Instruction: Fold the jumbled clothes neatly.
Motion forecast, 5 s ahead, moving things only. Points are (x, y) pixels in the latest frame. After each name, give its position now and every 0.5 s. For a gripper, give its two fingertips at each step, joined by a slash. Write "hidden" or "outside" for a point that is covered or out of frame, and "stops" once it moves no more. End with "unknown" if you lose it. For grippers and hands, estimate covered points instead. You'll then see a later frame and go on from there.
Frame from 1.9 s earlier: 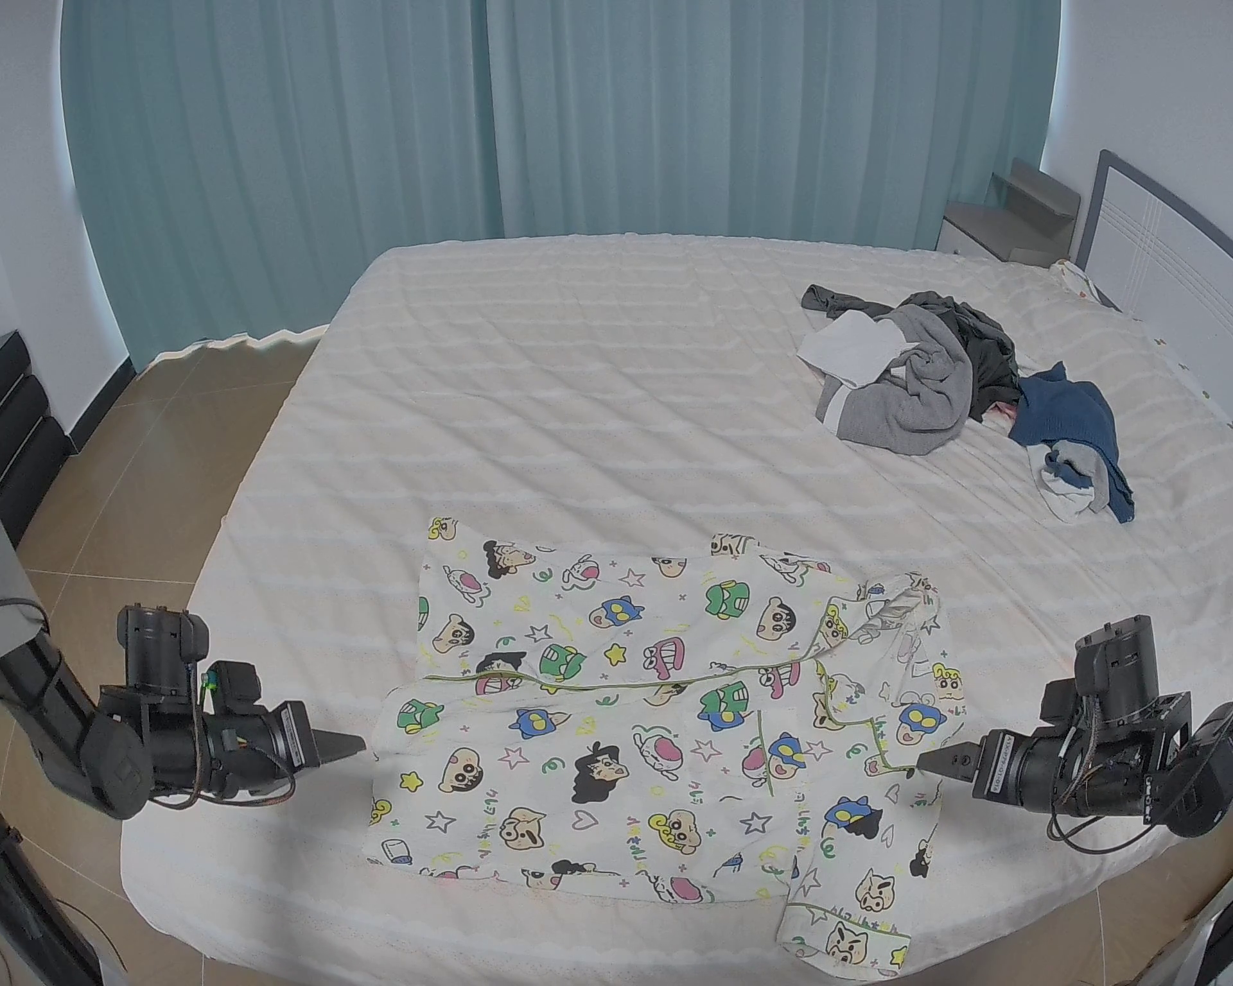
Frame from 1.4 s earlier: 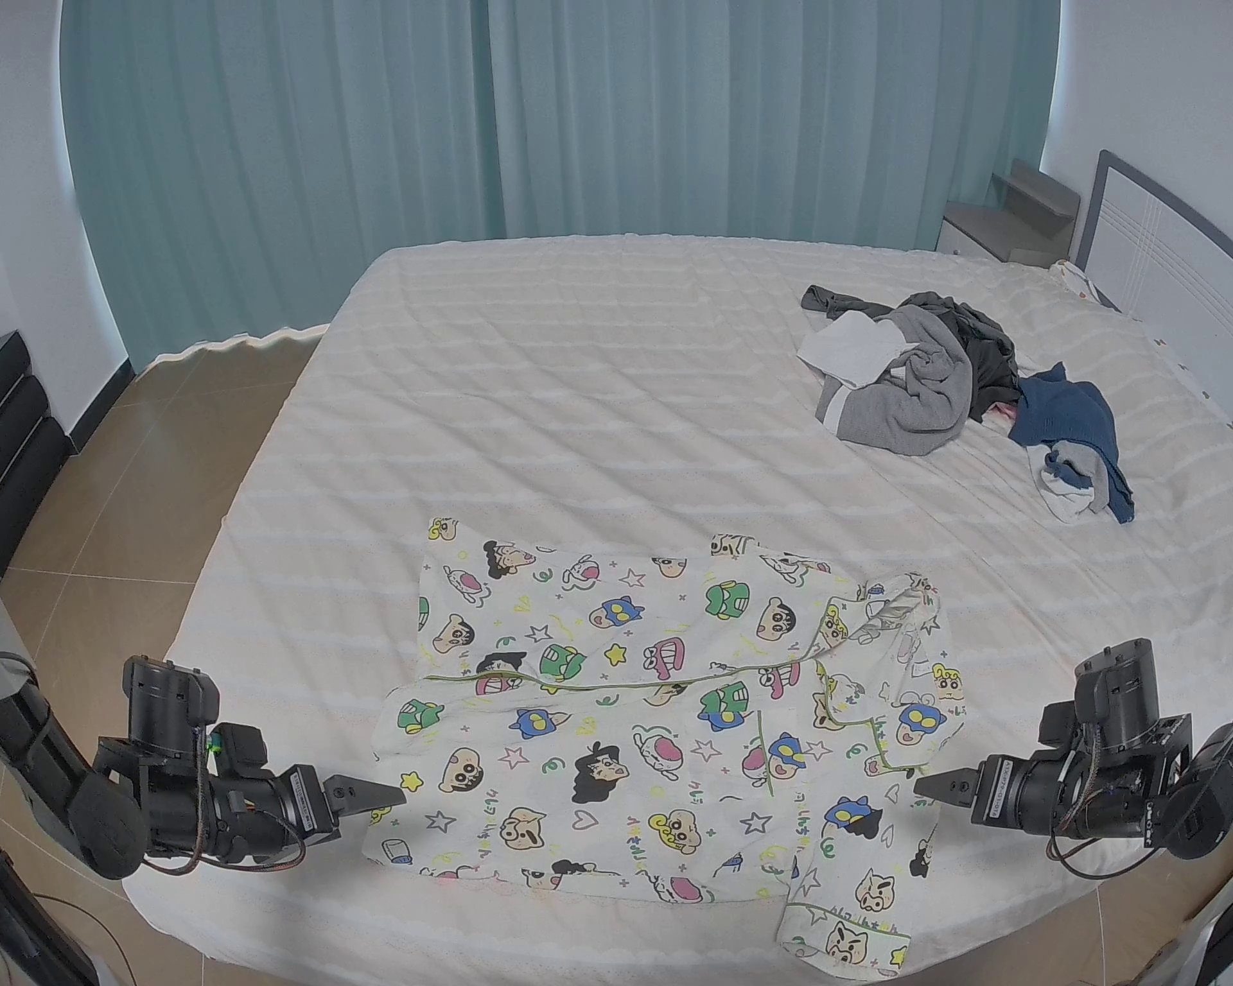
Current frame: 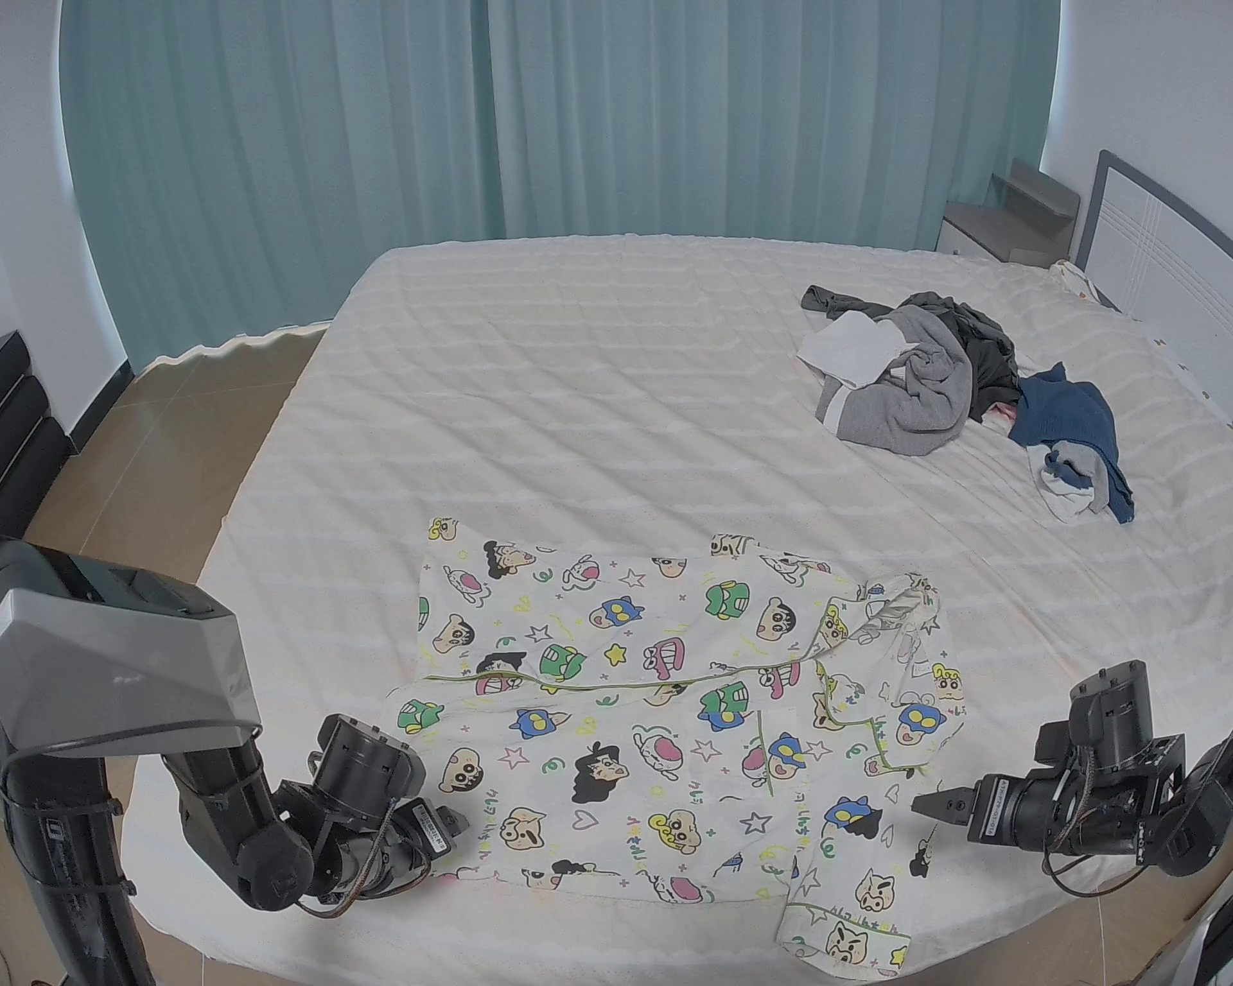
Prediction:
white cartoon-print pajama shirt: (672, 730) (670, 730) (668, 730) (663, 730) (659, 730) (658, 731) (653, 739) (644, 751) (639, 755) stops
robot's left gripper: (393, 858)/(462, 822) (421, 841)/(424, 839) (398, 833)/(402, 831) (384, 827)/(387, 825) (374, 826)/(377, 824) (375, 831)/(378, 829) (366, 859)/(369, 858) (366, 903)/(369, 902) (363, 924)/(367, 923) stops
robot's right gripper: (916, 792)/(988, 805) (889, 813)/(966, 818) (870, 869)/(952, 860) (844, 875)/(927, 862) (819, 886)/(903, 869) (860, 892)/(869, 890) (887, 913)/(891, 911) (903, 940)/(907, 938) (893, 934)/(898, 931) (837, 934)/(924, 902) (801, 907)/(888, 884)

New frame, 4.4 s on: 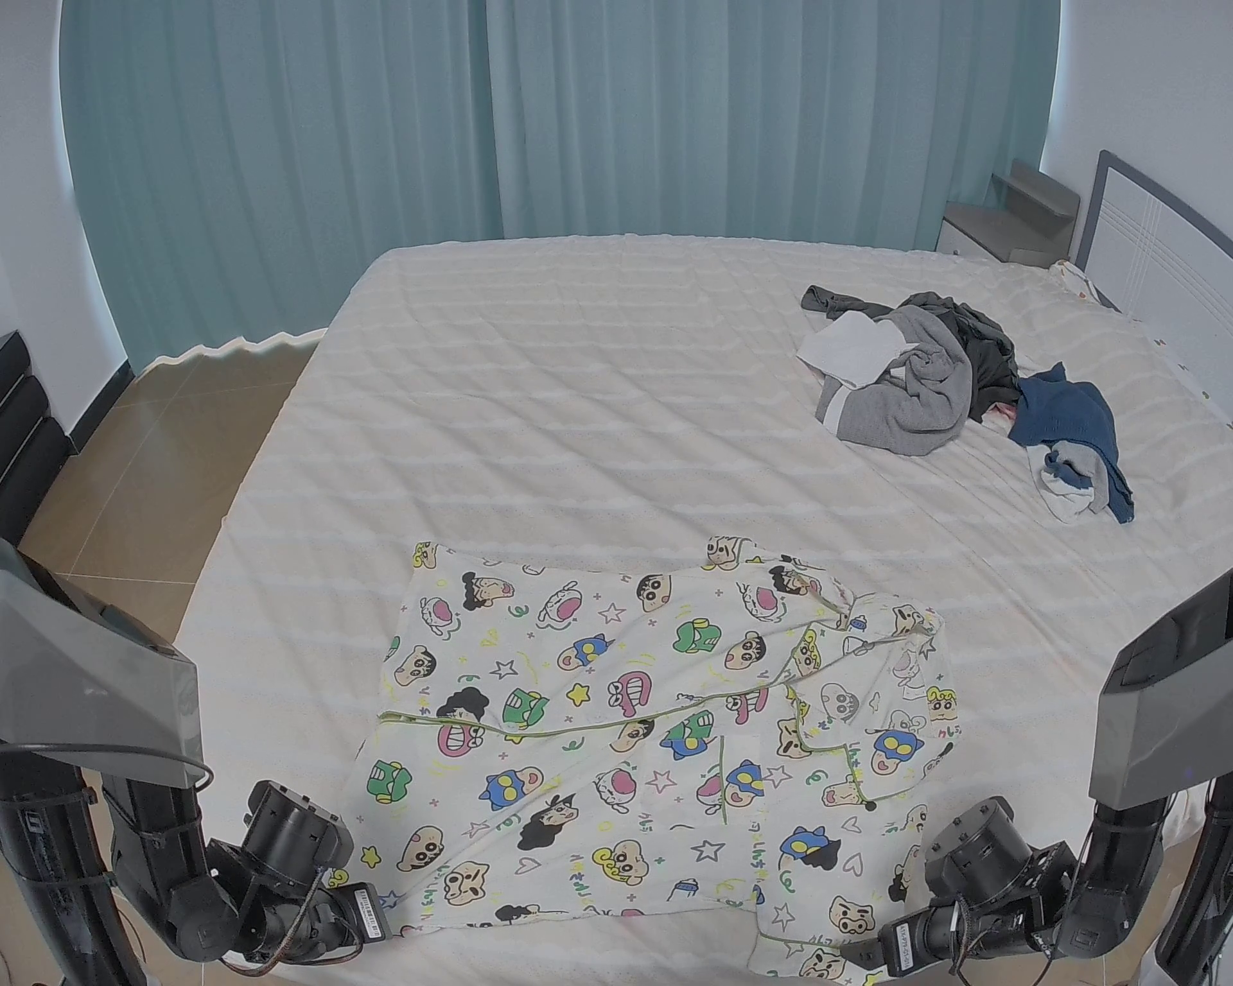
robot's left gripper: (364, 922)/(368, 922) (366, 920)/(370, 919) (366, 921)/(369, 920) (360, 928)/(364, 928) (351, 948)/(355, 948) (326, 948)/(397, 948) (298, 894)/(385, 886) (287, 897)/(369, 890) (283, 863)/(350, 839) (278, 868)/(339, 841) (277, 882)/(339, 858)
robot's right gripper: (844, 940)/(930, 905) (806, 912)/(893, 886) (843, 897)/(853, 894) (878, 928)/(883, 926) (891, 947)/(895, 945) (887, 935)/(892, 932) (844, 888)/(931, 857) (814, 681)/(906, 681) (788, 493)/(874, 523) (769, 527)/(843, 562) (793, 562)/(802, 566)

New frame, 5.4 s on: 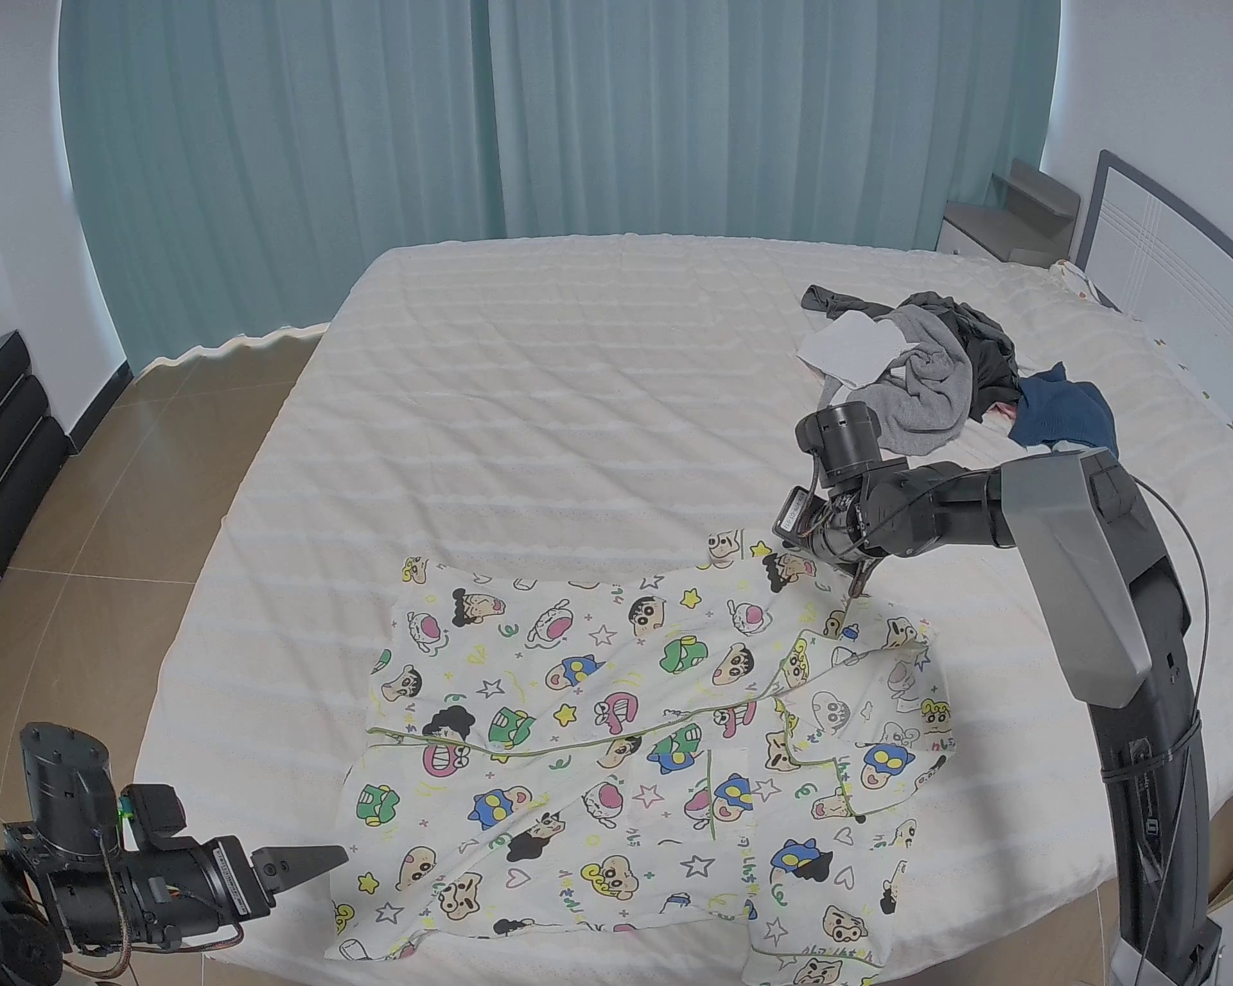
white cartoon-print pajama shirt: (630, 765) (630, 765) (630, 760) (632, 736) (634, 712) (634, 700) (635, 692) stops
robot's left gripper: (277, 882)/(339, 858) (275, 881)/(336, 858) (272, 869)/(332, 845) (284, 883)/(347, 864) (310, 919)/(381, 905) (343, 907)/(411, 868) (367, 902)/(437, 855) (383, 885)/(444, 826) (369, 873)/(426, 811) (375, 868)/(430, 813) (394, 830)/(396, 827)
robot's right gripper: (804, 530)/(807, 531) (810, 478)/(814, 480) (826, 510)/(830, 511) (827, 617)/(903, 638) (851, 771)/(938, 783) (839, 817)/(928, 825) (835, 834)/(925, 839) (832, 844)/(922, 845) (831, 851)/(921, 851) (830, 881)/(921, 875) (805, 881)/(899, 873)

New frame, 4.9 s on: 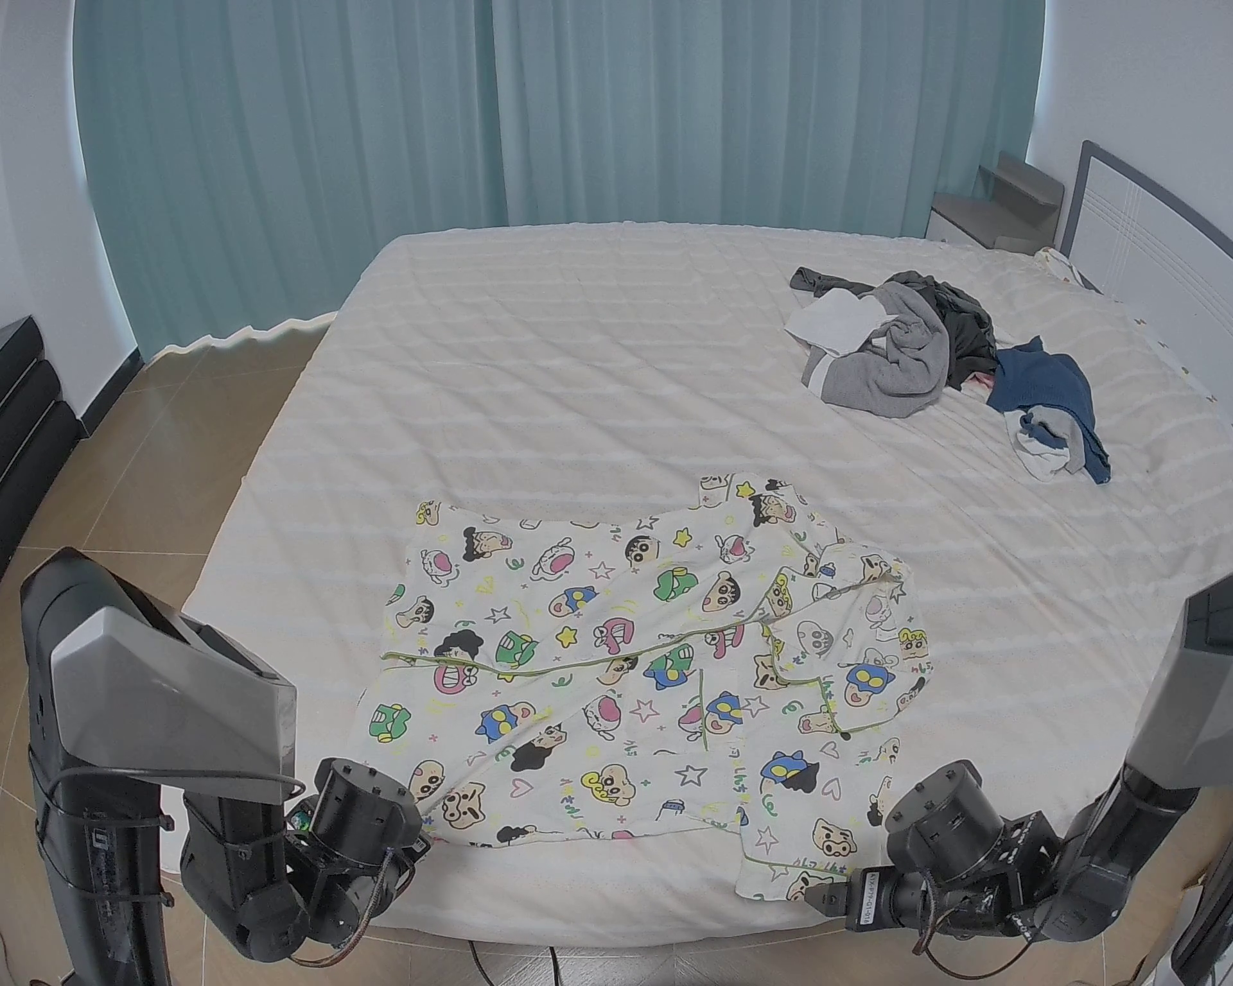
white cartoon-print pajama shirt: (636, 682) (634, 684) (634, 684) (634, 684) (635, 685) (640, 689) (645, 703) (651, 722) stops
robot's left gripper: (394, 839)/(397, 836) (364, 824)/(366, 821) (354, 822)/(356, 819) (356, 822)/(359, 820) (359, 824)/(362, 822) (359, 827)/(362, 825) (363, 857)/(366, 855) (365, 888)/(368, 886) (365, 907)/(368, 905) (371, 880)/(374, 878) (373, 807)/(376, 805)
robot's right gripper: (808, 882)/(902, 875) (792, 867)/(886, 857) (792, 841)/(884, 835) (768, 836)/(858, 832) (800, 833)/(824, 833) (830, 849)/(834, 849) (853, 887)/(858, 887) (870, 921)/(874, 920) (878, 948)/(883, 946) (863, 923)/(867, 922) (871, 838)/(875, 838)

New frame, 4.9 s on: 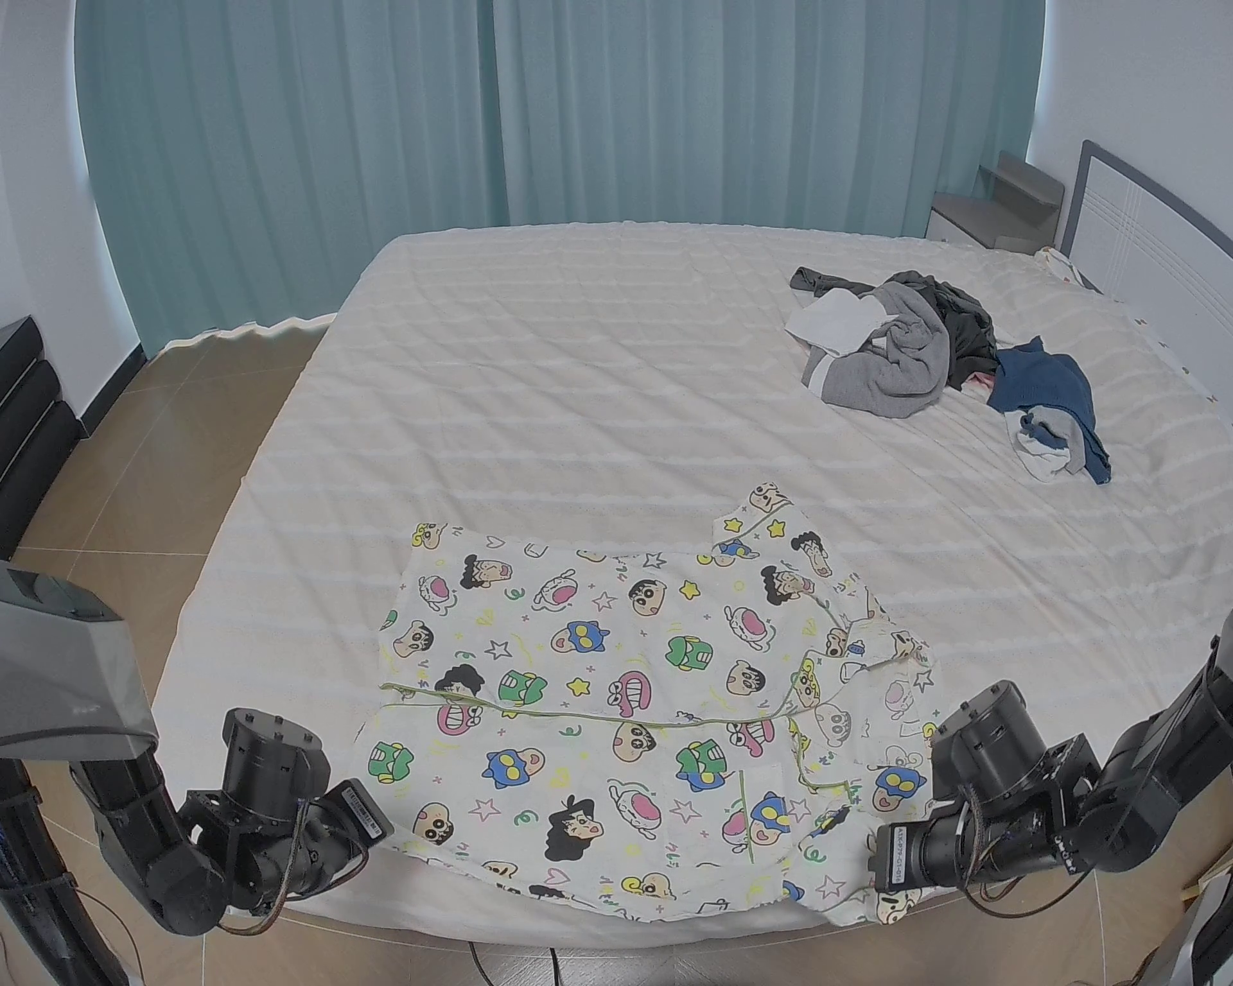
white cartoon-print pajama shirt: (653, 718) (653, 697) (653, 681) stops
robot's left gripper: (371, 819)/(374, 817) (383, 734)/(386, 731) (384, 699)/(387, 696) (386, 694)/(388, 691) (385, 701)/(405, 678) (348, 695)/(400, 631) (313, 676)/(359, 603) (301, 746)/(336, 661) (298, 758)/(324, 669) (298, 770)/(325, 682) (298, 774)/(326, 687)
robot's right gripper: (869, 854)/(873, 854) (876, 775)/(880, 776) (872, 729)/(876, 730) (865, 713)/(869, 714) (850, 701)/(879, 711) (848, 657)/(923, 689) (864, 676)/(943, 703) (824, 766)/(900, 816) (792, 765)/(869, 816) (785, 765)/(840, 802) (812, 780)/(815, 783)

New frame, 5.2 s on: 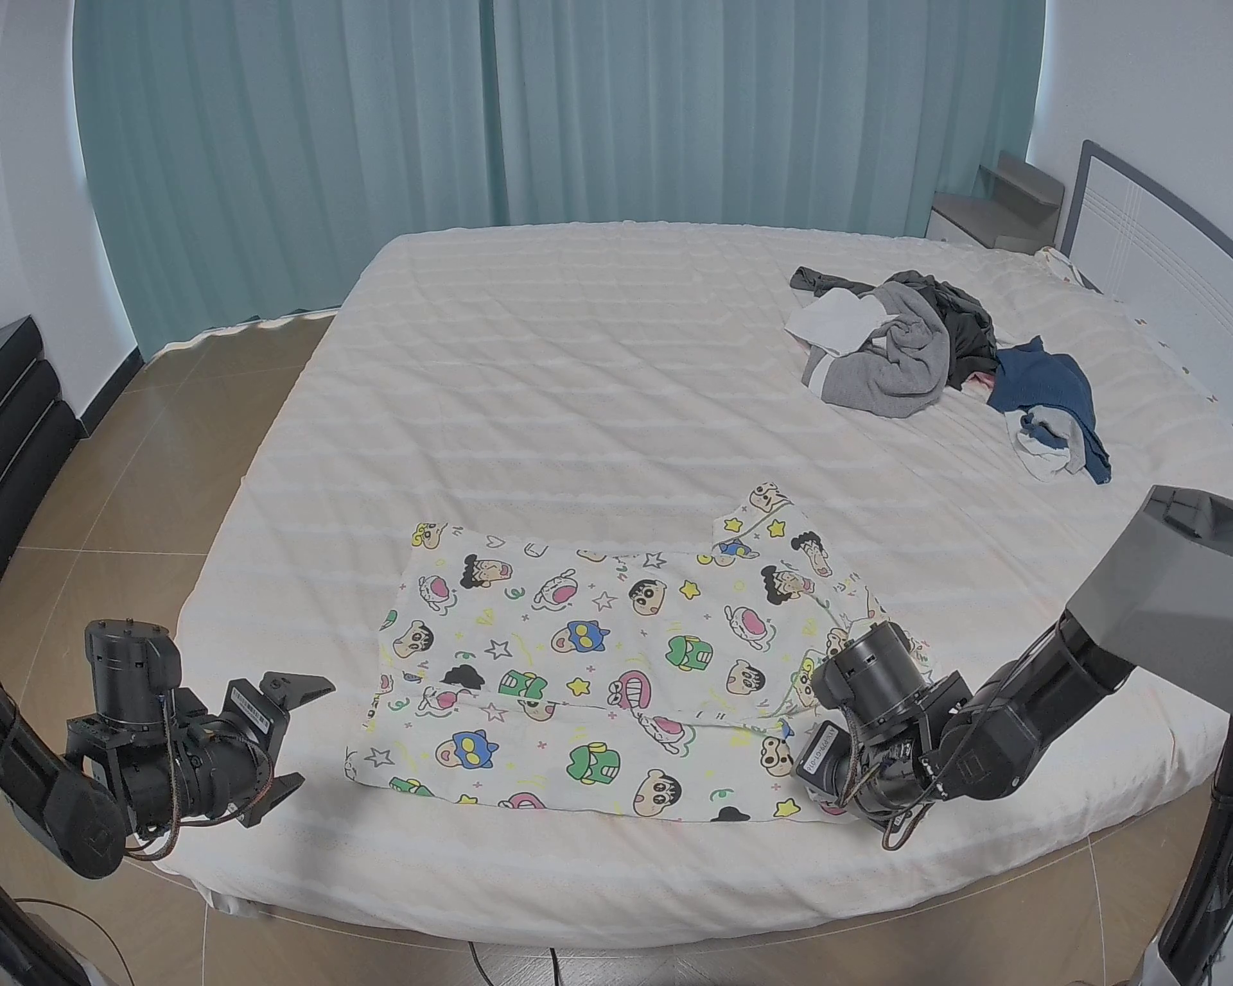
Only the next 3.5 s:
robot's right gripper: (811, 777)/(815, 779) (798, 769)/(802, 772) (787, 798)/(791, 801) (780, 806)/(785, 808) (749, 797)/(815, 827) (785, 785)/(882, 813) (878, 747)/(964, 763) (847, 742)/(929, 760)

